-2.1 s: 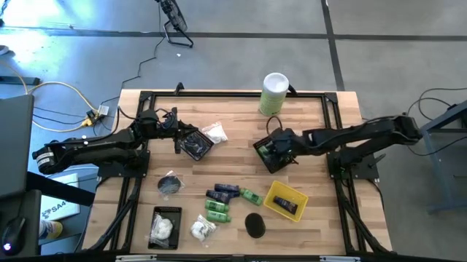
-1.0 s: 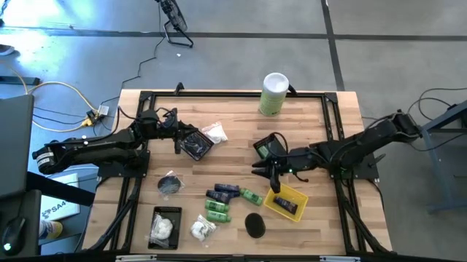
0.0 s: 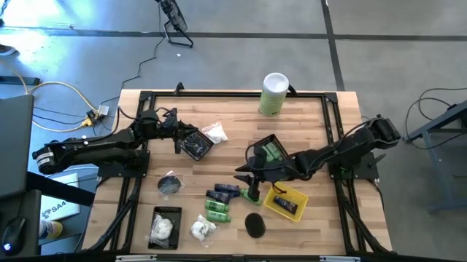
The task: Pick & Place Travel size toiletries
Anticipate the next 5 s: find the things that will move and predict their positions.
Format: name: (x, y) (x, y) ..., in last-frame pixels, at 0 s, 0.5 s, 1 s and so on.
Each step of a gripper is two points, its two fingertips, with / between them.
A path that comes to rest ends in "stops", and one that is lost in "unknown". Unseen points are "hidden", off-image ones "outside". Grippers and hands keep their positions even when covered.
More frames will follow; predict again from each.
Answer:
robot's right gripper: (234, 176)/(235, 171) (237, 178)/(238, 173) (236, 174)/(237, 169) (235, 177)/(235, 172) (227, 188)/(228, 183) (224, 190)/(225, 185) (225, 195)/(226, 190) (225, 200)/(226, 195) (229, 191)/(231, 185) (228, 189)/(232, 178) (230, 191)/(233, 183)

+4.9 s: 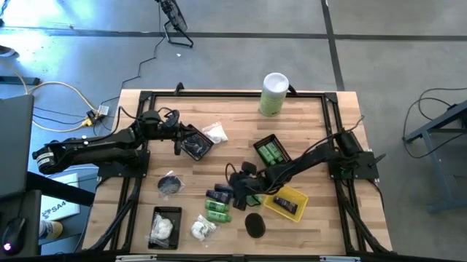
dark navy tube: (227, 188) (227, 188) (227, 187) (226, 185) (225, 176) (230, 172) (243, 176) (268, 191) (279, 202) (280, 204) (281, 206)
robot's right gripper: (230, 191)/(233, 182) (230, 190)/(232, 182) (230, 188)/(232, 183) (230, 184)/(230, 183) (228, 179)/(228, 178) (231, 169)/(231, 169) (251, 177)/(251, 177) (276, 191)/(276, 191) (287, 201)/(287, 201) (286, 205)/(286, 205) (287, 207)/(287, 207)

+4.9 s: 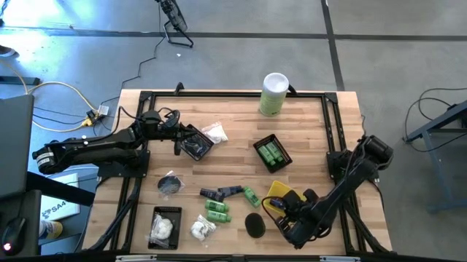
robot's right gripper: (286, 206)/(287, 206) (287, 207)/(287, 207) (287, 208)/(290, 204) (278, 197)/(280, 196) (249, 192)/(250, 190) (241, 180)/(242, 178) (240, 184)/(241, 179) (234, 190)/(237, 177) (234, 193)/(236, 180) (236, 196)/(237, 184) (236, 197)/(237, 185)

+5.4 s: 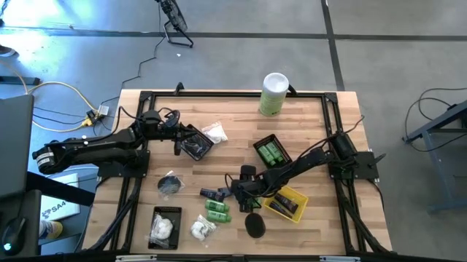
dark navy tube: (231, 191) (231, 191) (231, 191) (232, 190) (236, 184) (246, 184) (255, 188) (263, 193) (271, 199) (273, 202) (275, 204)
robot's right gripper: (236, 196)/(237, 185) (236, 196)/(237, 190) (237, 196)/(237, 190) (237, 195)/(238, 190) (242, 189)/(244, 183) (253, 190)/(255, 184) (267, 202)/(270, 196) (277, 206)/(280, 201) (279, 207)/(282, 202) (277, 210)/(281, 205) (280, 213)/(284, 209)

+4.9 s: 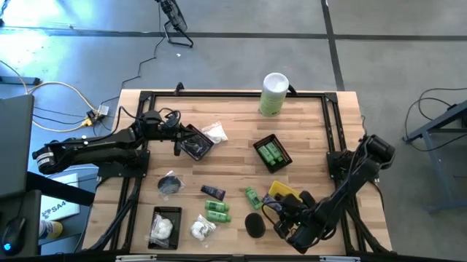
dark navy tube: (274, 204) (280, 203) (282, 203) (284, 204) (285, 206) hidden hidden (285, 206) stops
robot's right gripper: (278, 212)/(282, 207) (286, 210)/(291, 206) (289, 210)/(294, 206) (289, 211)/(295, 206) (288, 210)/(294, 205) (266, 203)/(269, 200) (245, 193)/(248, 189) (238, 179)/(241, 175) (239, 180)/(242, 177) (244, 178)/(247, 175) (241, 183)/(244, 181)

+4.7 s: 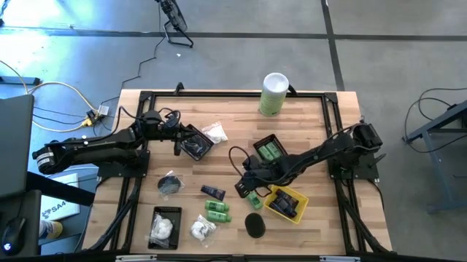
robot's right gripper: (240, 181)/(244, 178) (242, 186)/(244, 184) (243, 185)/(245, 182) (244, 189)/(250, 183) (244, 188)/(250, 183) (244, 190)/(249, 186) (247, 188)/(252, 183) (248, 184)/(253, 179) (251, 190)/(254, 187) (249, 184)/(252, 181) (249, 190)/(249, 189)

